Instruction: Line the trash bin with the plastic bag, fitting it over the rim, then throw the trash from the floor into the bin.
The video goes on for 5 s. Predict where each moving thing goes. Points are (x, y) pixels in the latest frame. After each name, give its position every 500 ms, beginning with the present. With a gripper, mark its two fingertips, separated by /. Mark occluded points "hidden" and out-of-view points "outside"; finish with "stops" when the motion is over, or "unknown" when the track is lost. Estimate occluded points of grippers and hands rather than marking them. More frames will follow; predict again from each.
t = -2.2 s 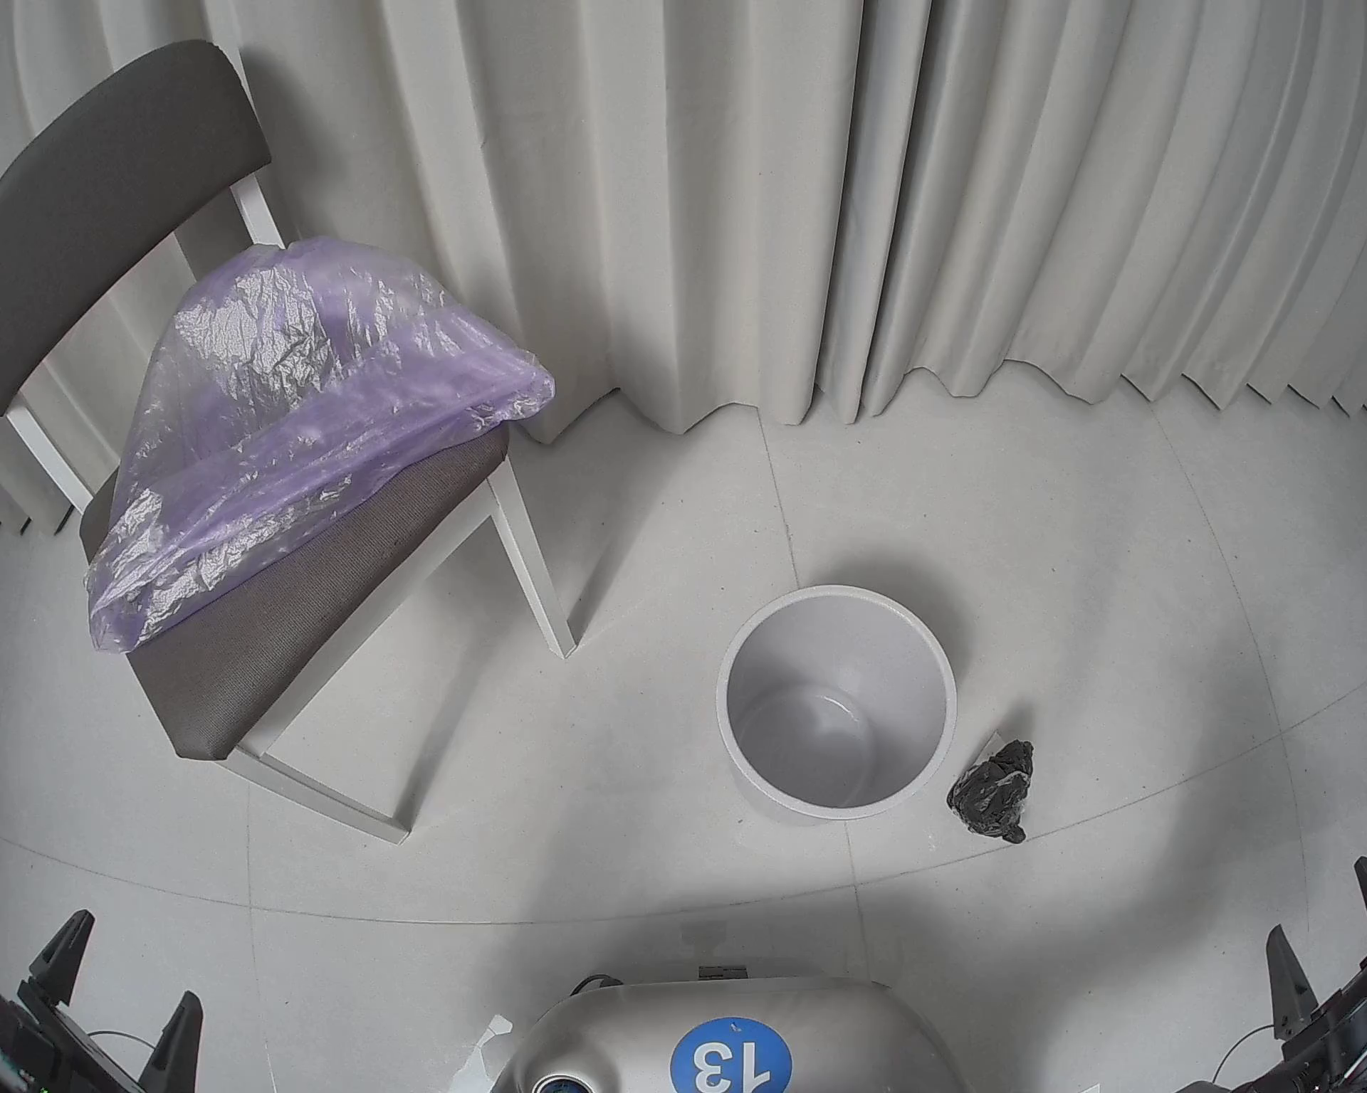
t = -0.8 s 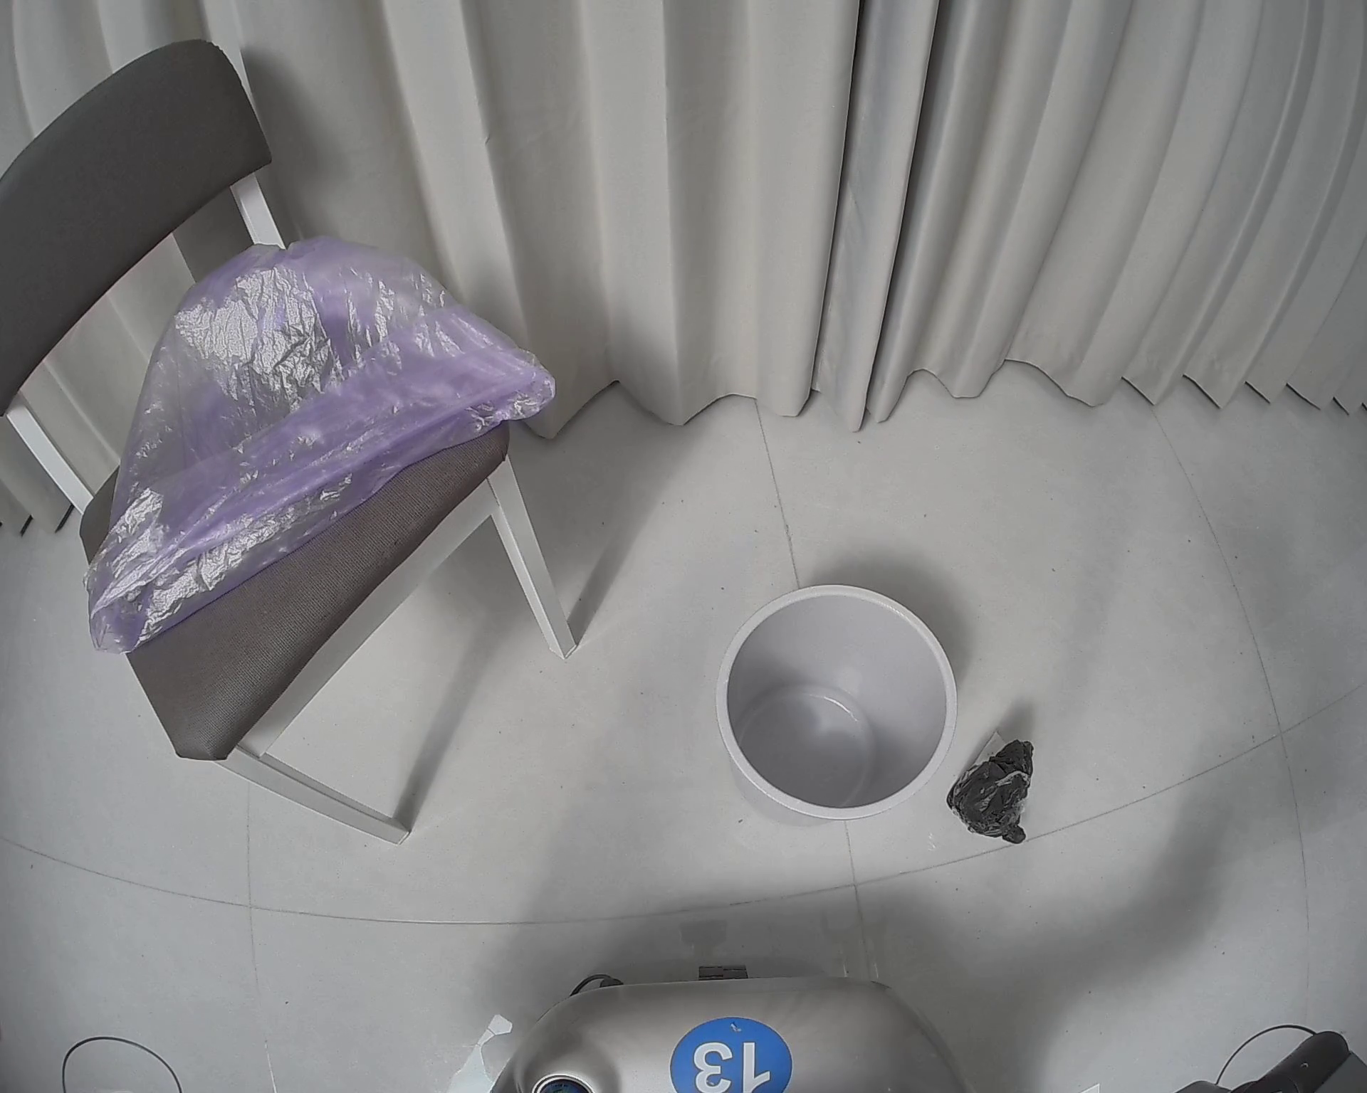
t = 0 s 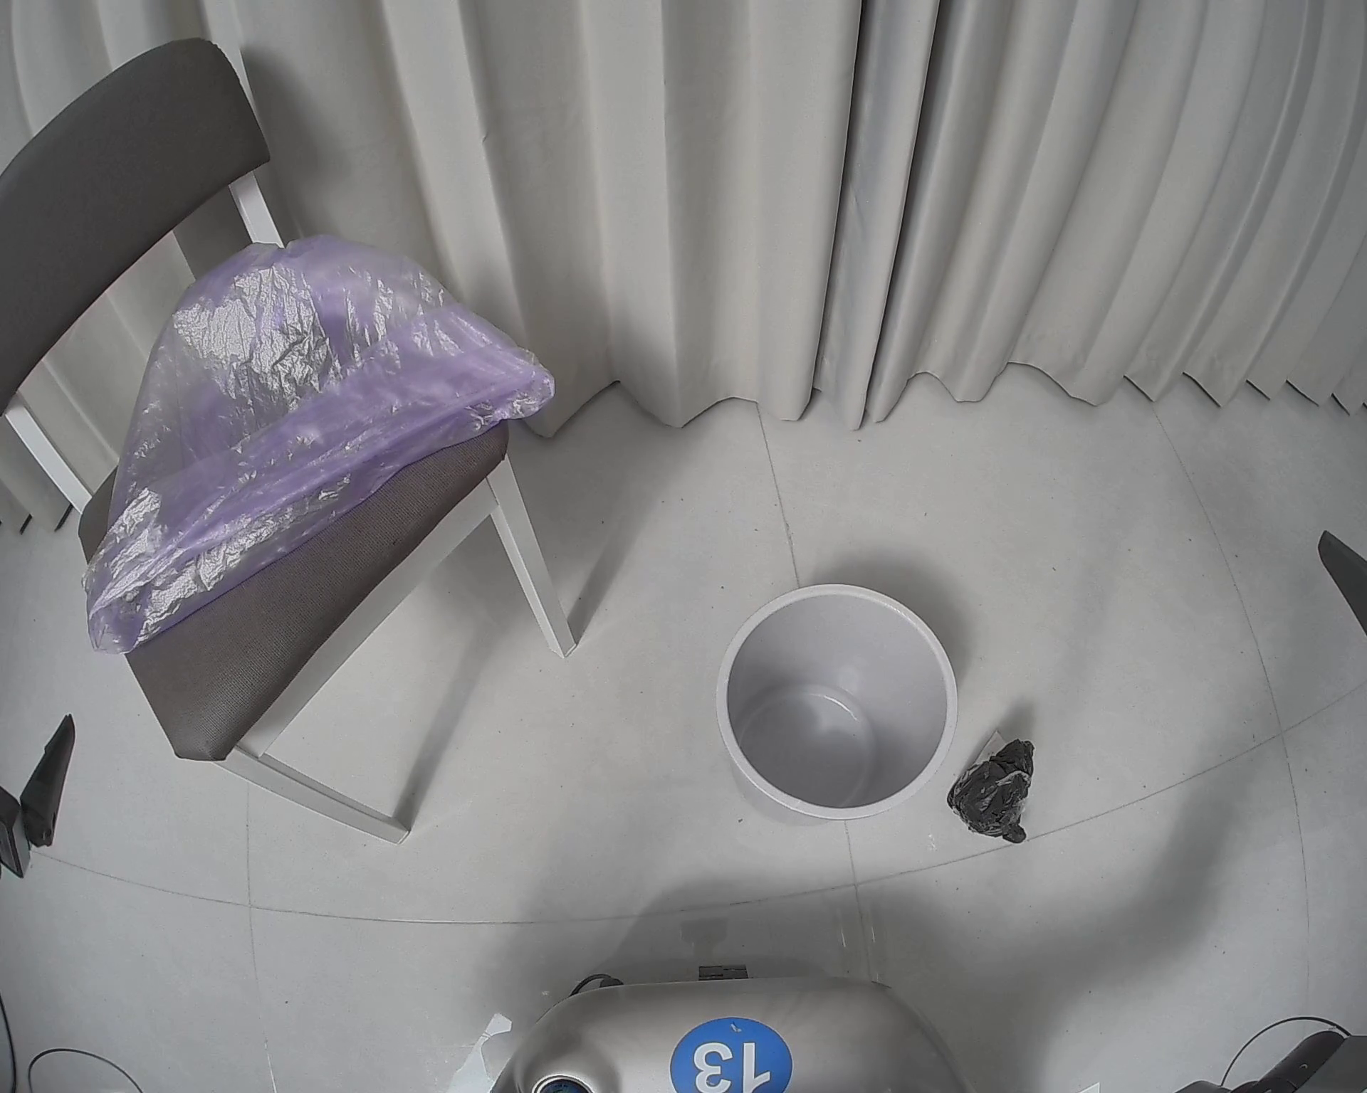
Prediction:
purple plastic bag: (299, 418) (299, 418) (299, 417) (299, 417) (300, 415) (300, 414) (301, 412) (309, 405) (322, 396) (349, 392) (379, 399)
robot's left gripper: outside/(74, 733) outside/(84, 706) (21, 570)/(119, 658) (56, 577)/(148, 662) (66, 545)/(153, 618) (63, 556)/(148, 625) (110, 592)/(115, 596) (120, 559)/(125, 561) (147, 506)/(151, 508) (200, 416)/(206, 417) (224, 339)/(230, 340)
robot's right gripper: (1324, 541)/outside (1314, 514)/outside (1295, 518)/(1354, 505) (1293, 490)/(1353, 482) (1292, 485)/(1351, 480) (1290, 479)/(1349, 478) (1280, 488)/(1340, 487) (1265, 533)/(1328, 523) (1233, 578)/(1294, 547) (1198, 622)/(1260, 573) (1177, 649)/(1239, 588)

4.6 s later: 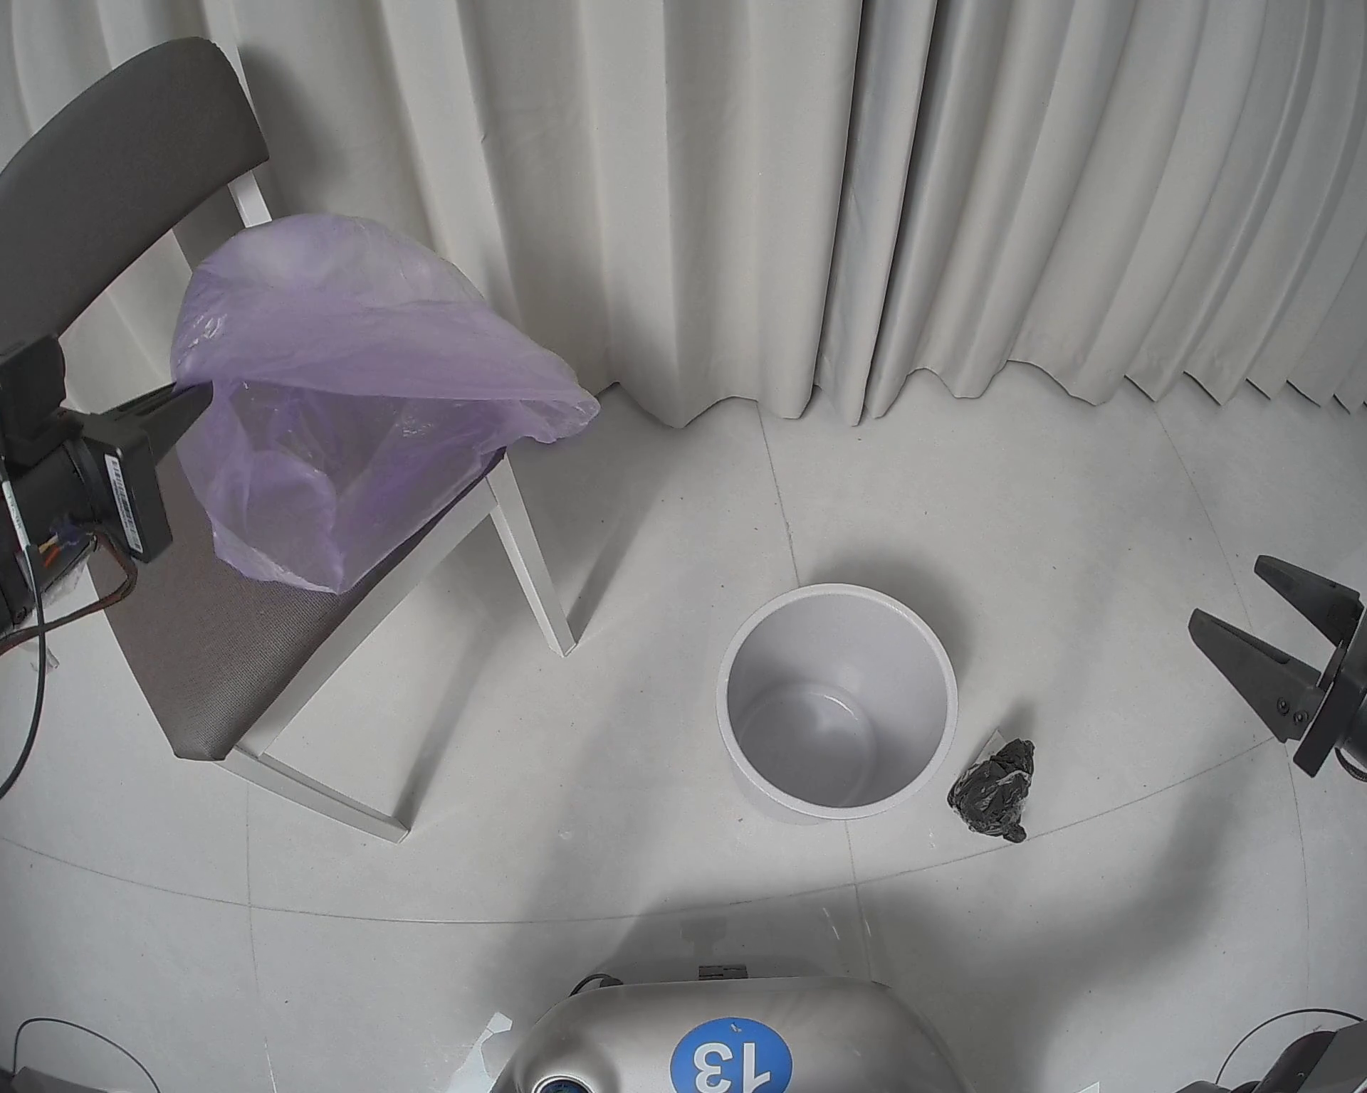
purple plastic bag: (355, 391) (385, 401) (405, 426) (405, 459) (391, 502) (372, 529) (357, 521) (358, 491) (386, 457) (432, 452) (483, 437)
robot's left gripper: (209, 397)/(215, 398) (225, 320)/(231, 321) (204, 289)/(210, 289) (195, 223)/(200, 221) (200, 165)/(205, 163) (194, 141)/(198, 138) (185, 106)/(188, 101) outside outside outside outside
robot's right gripper: (1195, 623)/(1256, 573) (1176, 655)/(1239, 590) (1140, 757)/(1207, 675) (1166, 756)/(1221, 685) (1142, 735)/(1204, 672) (1087, 672)/(1164, 637) (1007, 712)/(1097, 667) (973, 735)/(1067, 682) (936, 743)/(1030, 696) (890, 789)/(983, 716) (889, 949)/(956, 802)

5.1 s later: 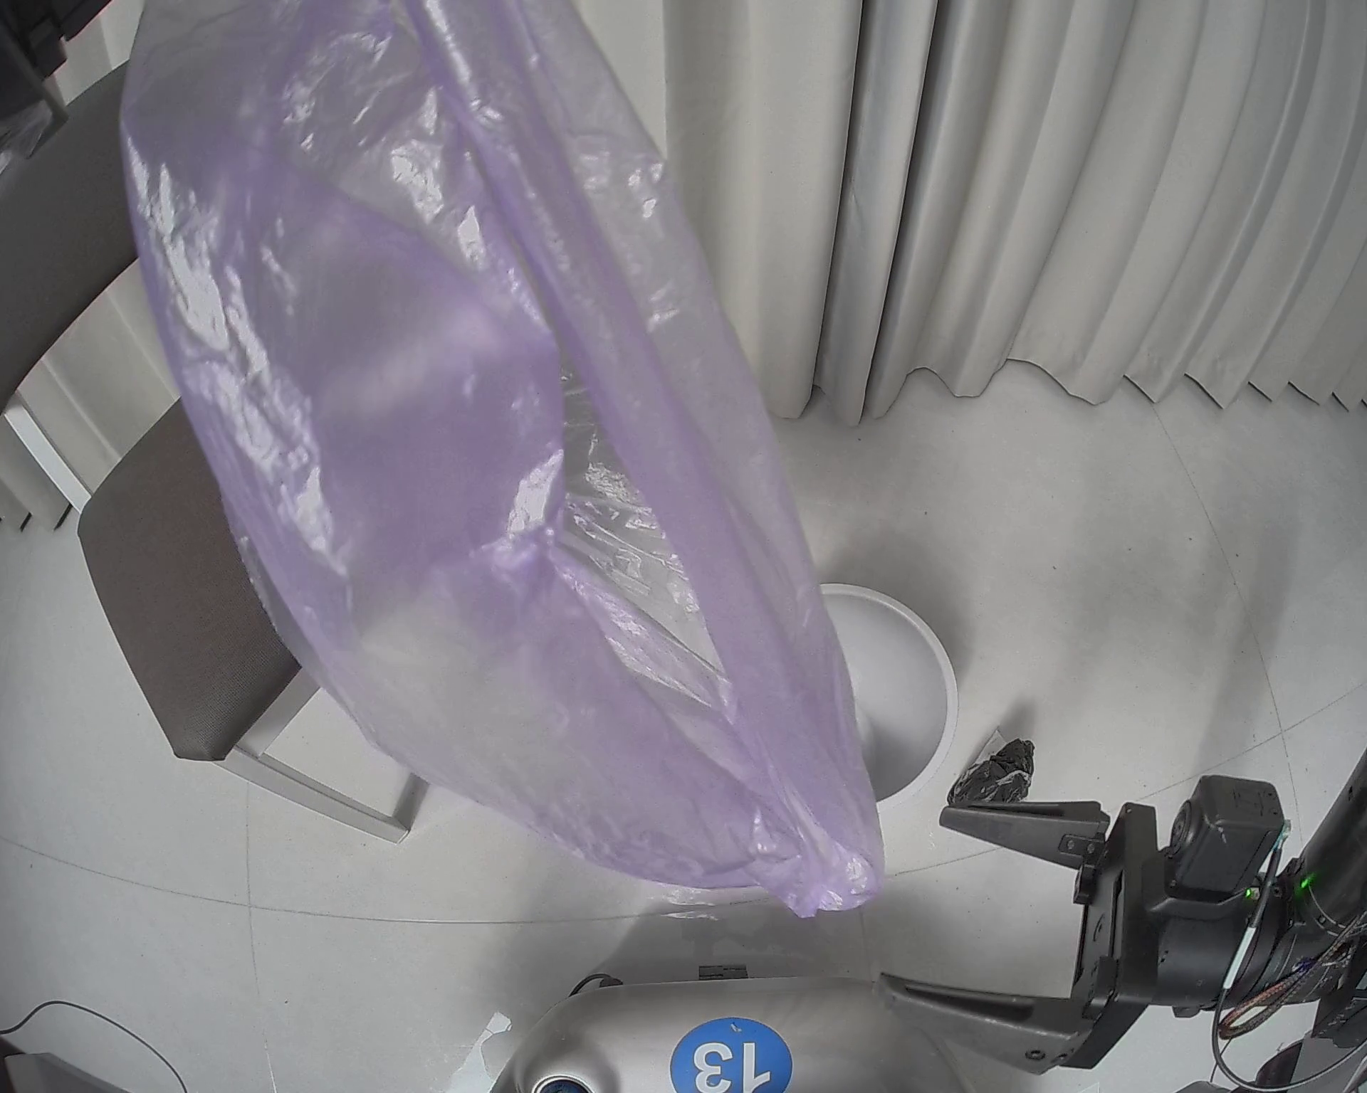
purple plastic bag: (493, 433) (489, 384) (487, 393) (488, 391) (478, 391) (481, 392) (504, 386) (561, 538) (660, 687) (734, 753) (782, 798)
robot's left gripper: outside outside outside outside outside outside outside (370, 226)/(376, 226) (466, 554)/(475, 564) (536, 657)/(545, 667) (598, 743)/(607, 752)
robot's right gripper: (881, 990)/(943, 831) (825, 923)/(905, 798) (815, 800)/(901, 716) (813, 778)/(901, 700) (784, 772)/(878, 700) (749, 740)/(848, 683) (824, 702)/(828, 699) (881, 714)/(886, 711) (909, 733)/(914, 730) (947, 731)/(951, 728) (990, 775)/(994, 771)

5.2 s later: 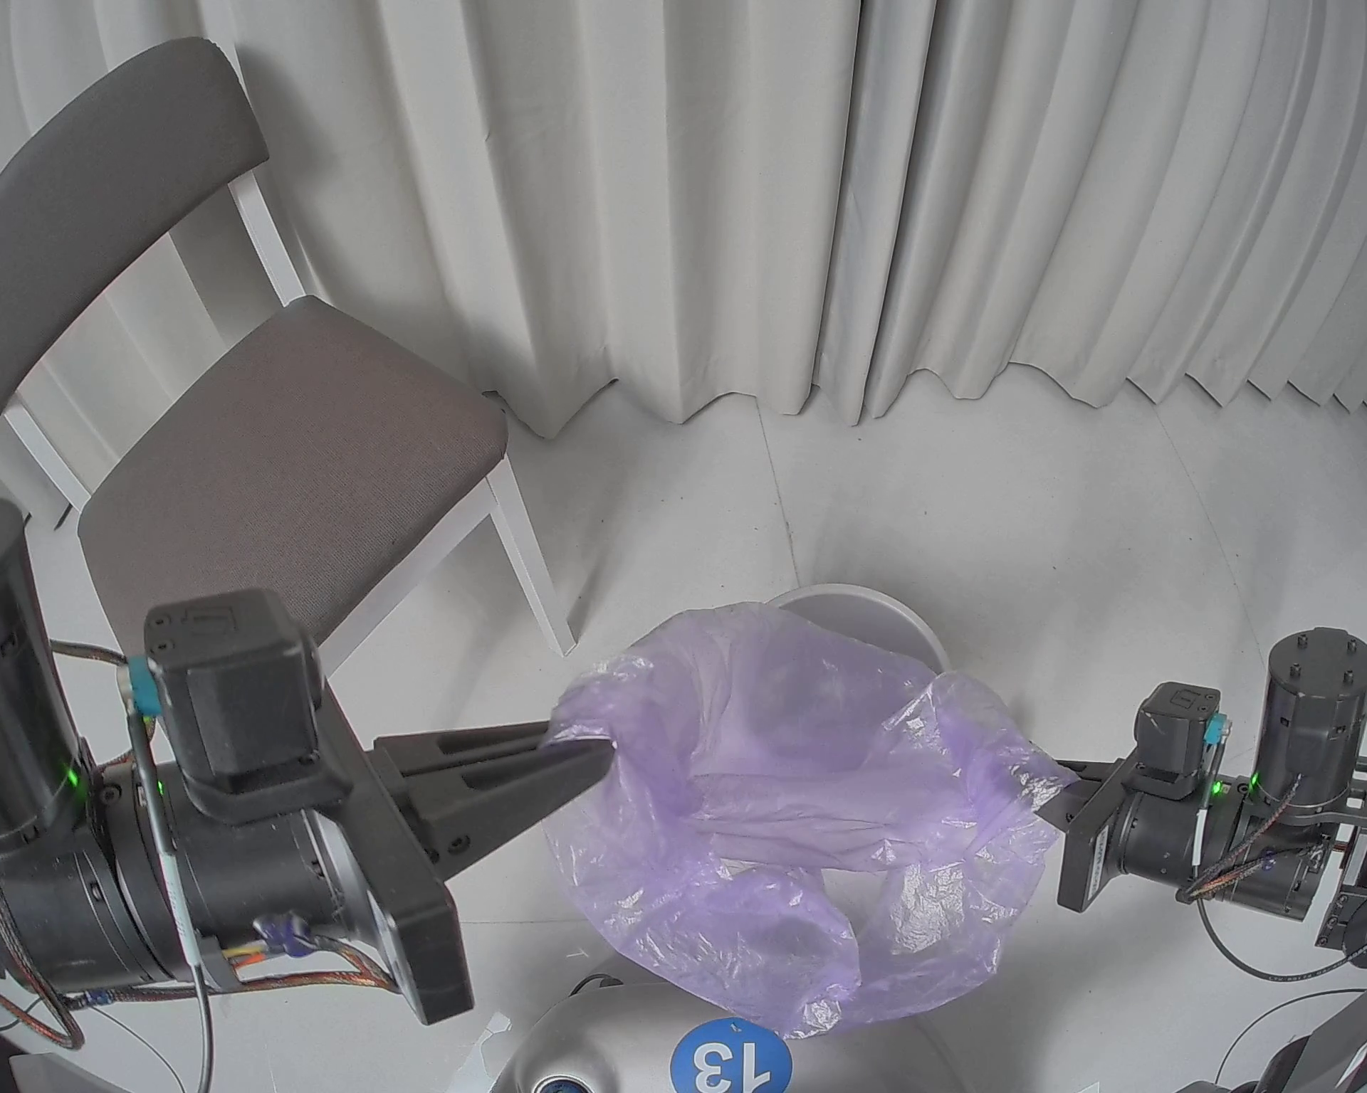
purple plastic bag: (799, 815) (851, 865) (891, 877) (890, 840) (889, 762) (886, 718) (869, 701) (856, 703) (853, 729) (855, 738) (856, 740)
robot's left gripper: (606, 762)/(615, 771) (667, 806)/(676, 815) (717, 791)/(726, 798) (685, 732)/(693, 736) (702, 621)/(710, 624) (732, 577)/(739, 579) (728, 580)/(734, 581) (745, 606)/(751, 607) (711, 665)/(716, 666) (692, 688)/(698, 689) (694, 697)/(700, 699)
robot's right gripper: (998, 781)/(1003, 777) (1047, 826)/(1051, 822) (1092, 851)/(1096, 847) (1083, 798)/(1087, 796) (1064, 707)/(1067, 706) (1033, 673)/(1037, 673) (994, 660)/(998, 660) (971, 683)/(974, 683) (1000, 728)/(1003, 727) (1026, 740)/(1030, 740) (1026, 746)/(1029, 746)

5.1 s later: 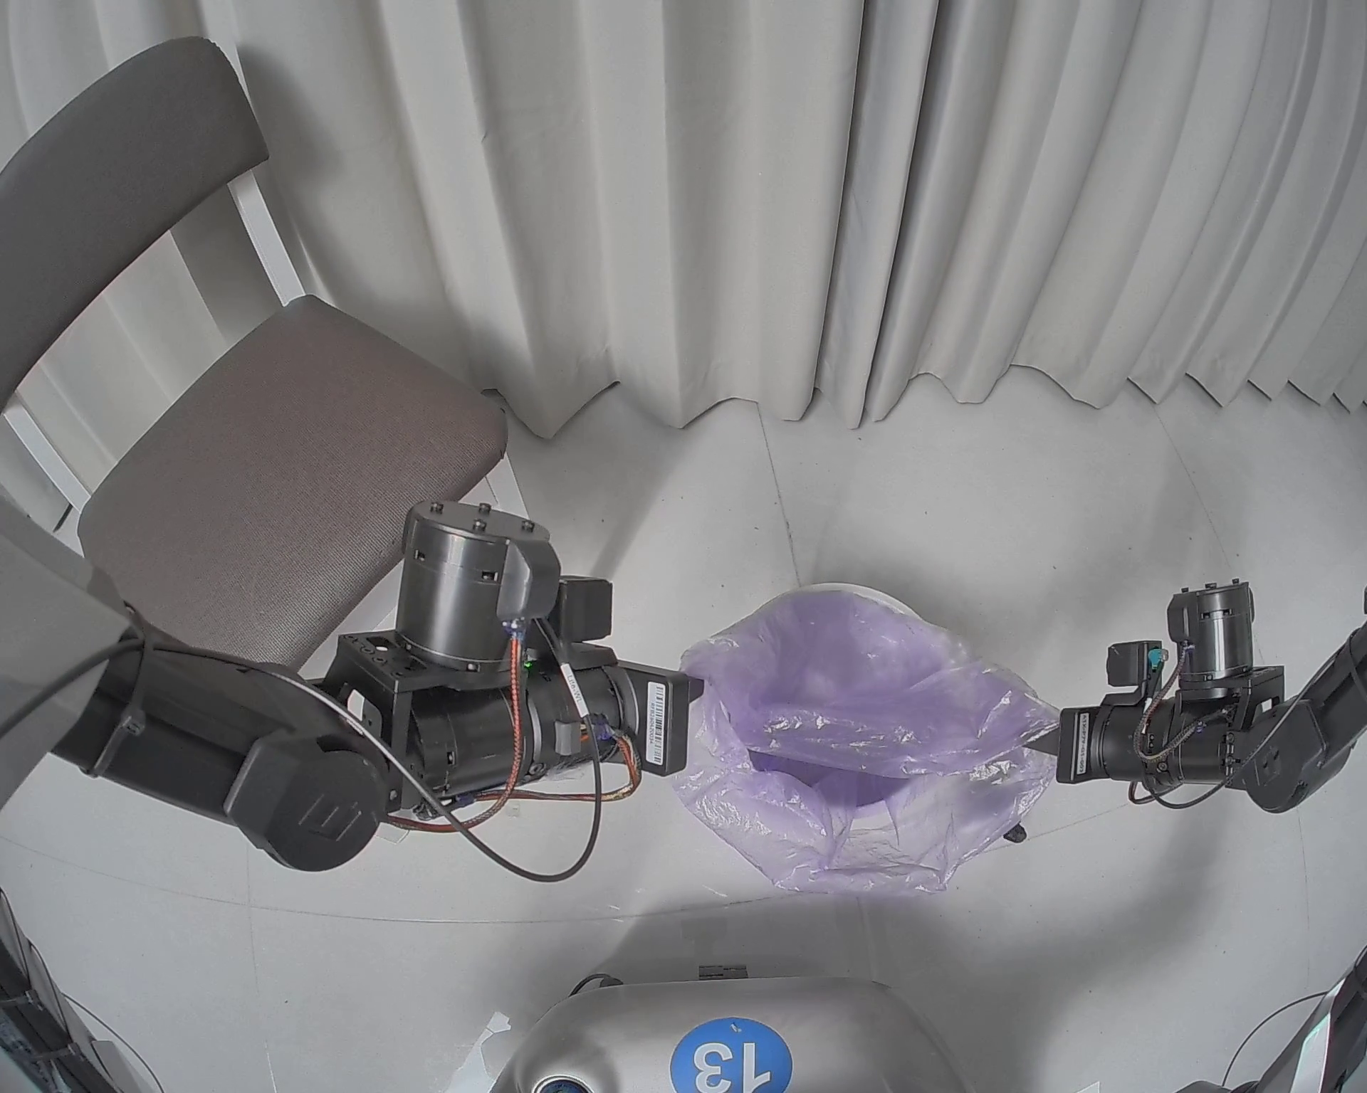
robot's left gripper: (695, 694)/(701, 696) (707, 643)/(712, 643) (681, 625)/(686, 625) (707, 672)/(712, 673) (698, 645)/(703, 646) (721, 665)/(726, 666) (704, 659)/(709, 660) (704, 668)/(709, 669) (693, 675)/(700, 676) (617, 702)/(712, 722) (587, 722)/(683, 744)
robot's right gripper: (1021, 743)/(1024, 743) (992, 719)/(995, 719) (980, 725)/(983, 726) (996, 747)/(999, 747) (1006, 751)/(1009, 751) (987, 755)/(990, 755) (982, 781)/(1001, 780) (992, 797)/(1059, 762) (919, 790)/(986, 730) (839, 784)/(886, 693) (855, 794)/(892, 702)

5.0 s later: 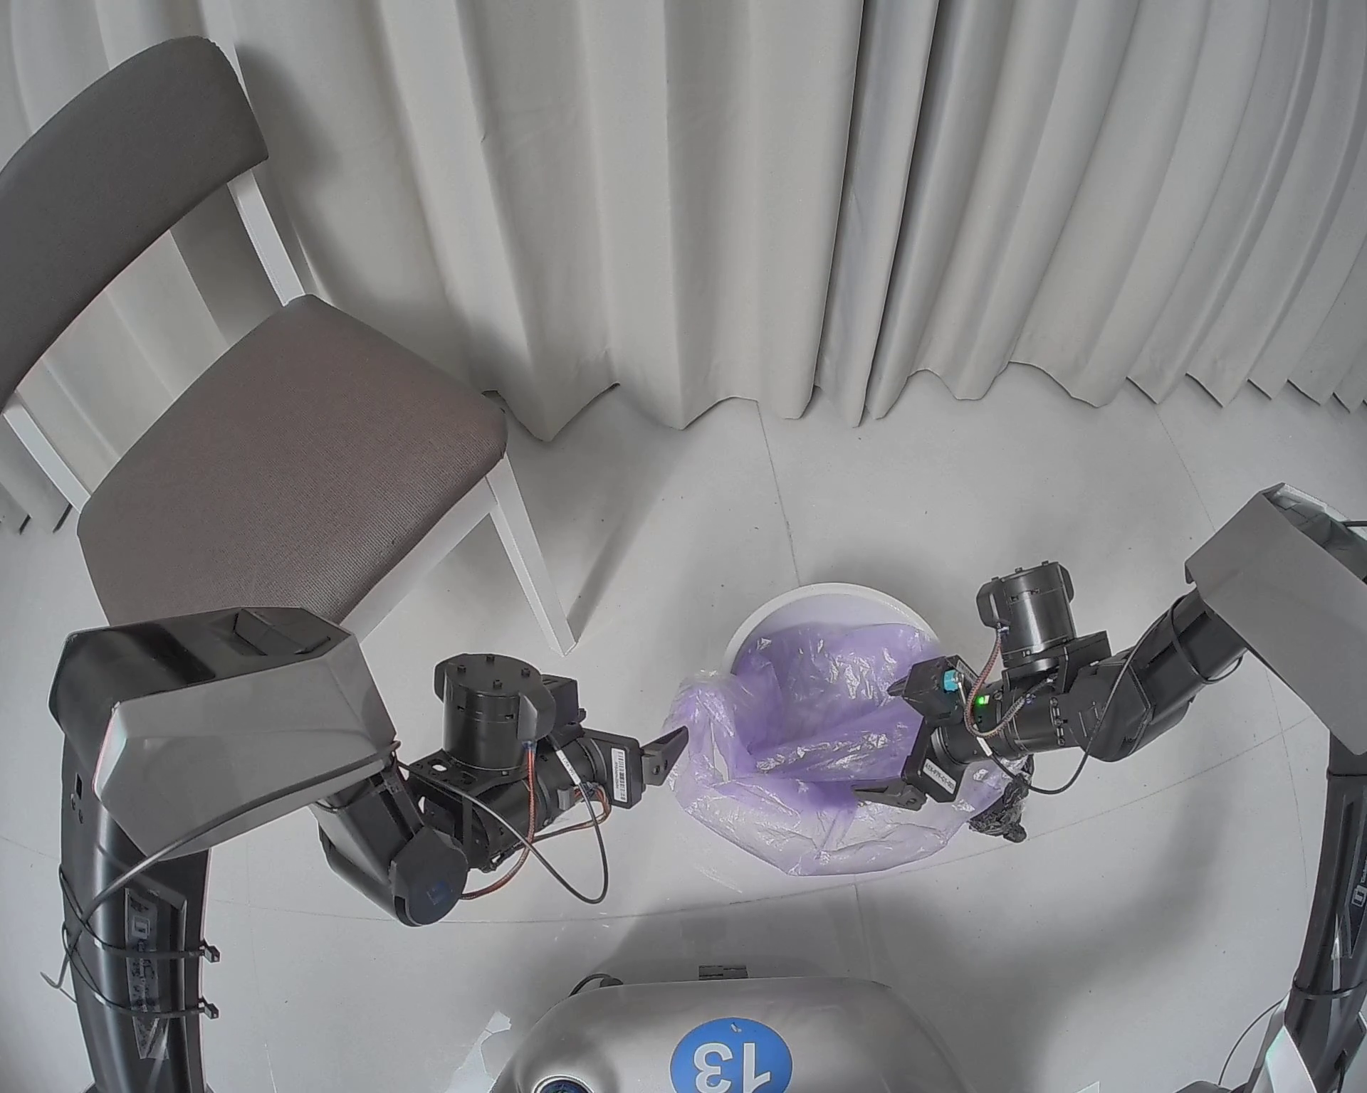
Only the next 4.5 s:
purple plastic bag: (837, 749) (837, 749) (838, 749) (842, 747) (844, 735) (846, 715) (845, 694) (842, 675) stops
robot's left gripper: (587, 722)/(683, 744) (583, 723)/(680, 744) (579, 712)/(677, 733) (589, 693)/(688, 714) (603, 683)/(704, 705) (603, 657)/(706, 677) (618, 621)/(722, 639) (632, 578)/(736, 592) (643, 560)/(748, 574) (646, 545)/(752, 557)
robot's right gripper: (855, 794)/(892, 702) (859, 795)/(885, 729) (861, 740)/(864, 736) (863, 681)/(865, 677) (863, 614)/(865, 611) (876, 565)/(879, 563) (885, 542)/(888, 540) (891, 519)/(895, 517) (887, 514)/(890, 512) (852, 523)/(926, 503)

